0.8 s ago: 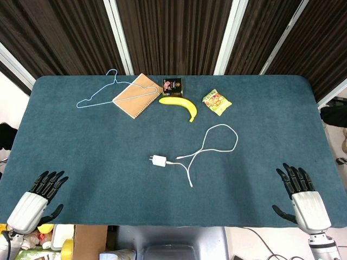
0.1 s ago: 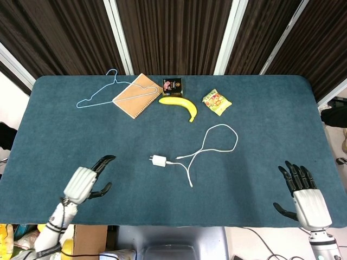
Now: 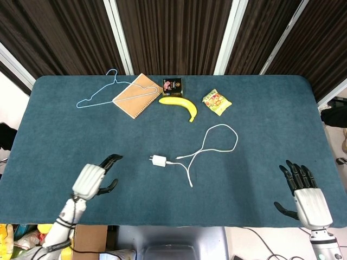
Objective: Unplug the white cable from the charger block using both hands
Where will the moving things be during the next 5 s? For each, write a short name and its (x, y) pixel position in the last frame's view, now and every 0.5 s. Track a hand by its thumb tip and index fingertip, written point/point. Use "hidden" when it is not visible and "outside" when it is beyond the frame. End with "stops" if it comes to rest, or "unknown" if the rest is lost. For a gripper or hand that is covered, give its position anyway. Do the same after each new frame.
white charger block: (159, 161) (159, 161) hidden (159, 160) (159, 159) (163, 162) (157, 161) (153, 160) (151, 159) stops
left robot hand: (117, 179)/(123, 157) (152, 174)/(158, 154) (164, 169)/(170, 151) (162, 167)/(167, 152) (160, 166)/(165, 152) (164, 168)/(168, 154) (158, 166)/(161, 153) (153, 165)/(156, 152) stops
right robot hand: (274, 203)/(280, 165) (278, 200)/(284, 163) (282, 199)/(290, 162) (282, 201)/(290, 163) (281, 202)/(288, 164) (267, 199)/(273, 162) (213, 174)/(216, 152) (176, 165)/(177, 152) (162, 164)/(163, 155) (159, 163)/(160, 155) (158, 162)/(159, 156)

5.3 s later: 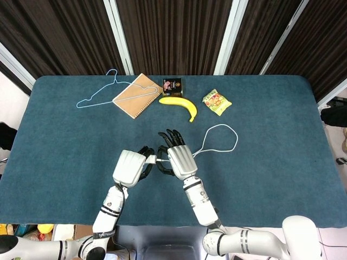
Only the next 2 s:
white charger block: (150, 159) (149, 160) (145, 158) (140, 157) (139, 160)
white cable: (203, 148) (203, 148) (205, 150) (208, 152) (210, 153)
left robot hand: (151, 164)/(153, 151) (151, 164)/(154, 151) (147, 163)/(150, 150) (142, 162)/(145, 149) (139, 165)/(144, 151)
right robot hand: (157, 162)/(158, 157) (160, 161)/(161, 155) (176, 157)/(177, 152) (194, 154)/(195, 146) (205, 154)/(206, 136)

